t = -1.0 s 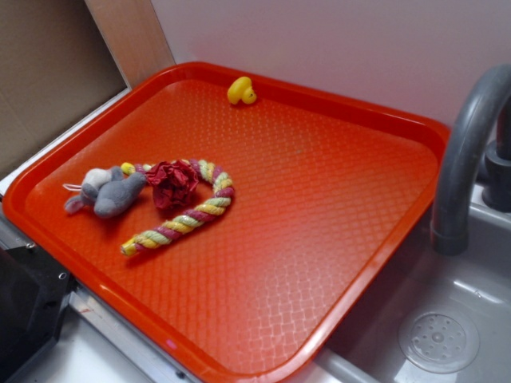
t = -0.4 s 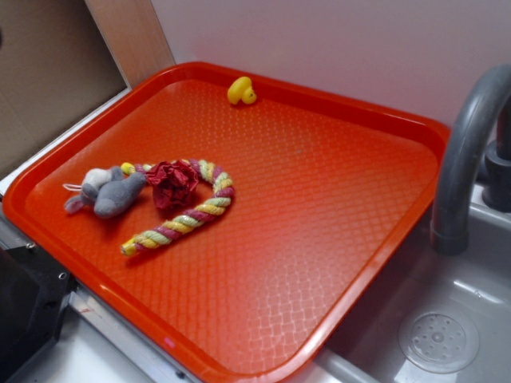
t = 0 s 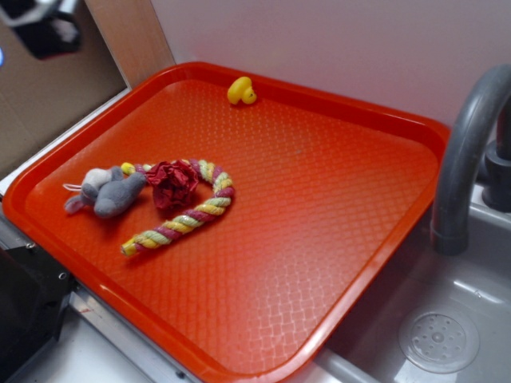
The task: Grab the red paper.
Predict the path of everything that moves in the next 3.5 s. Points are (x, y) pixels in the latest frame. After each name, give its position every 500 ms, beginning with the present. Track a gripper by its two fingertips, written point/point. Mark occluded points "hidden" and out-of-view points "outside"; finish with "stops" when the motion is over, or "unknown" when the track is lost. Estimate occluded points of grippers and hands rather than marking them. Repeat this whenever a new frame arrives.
crumpled red paper: (172, 184) (172, 184) (172, 184) (174, 184) (179, 184) (176, 183) (145, 178) (117, 81)
robot's right gripper: (3, 61)/(66, 49) (84, 108)/(147, 87) (122, 149)/(183, 135) (145, 173)/(204, 163) (155, 192)/(212, 185) (168, 200)/(213, 195) (142, 173)/(185, 171) (118, 54)/(144, 53)

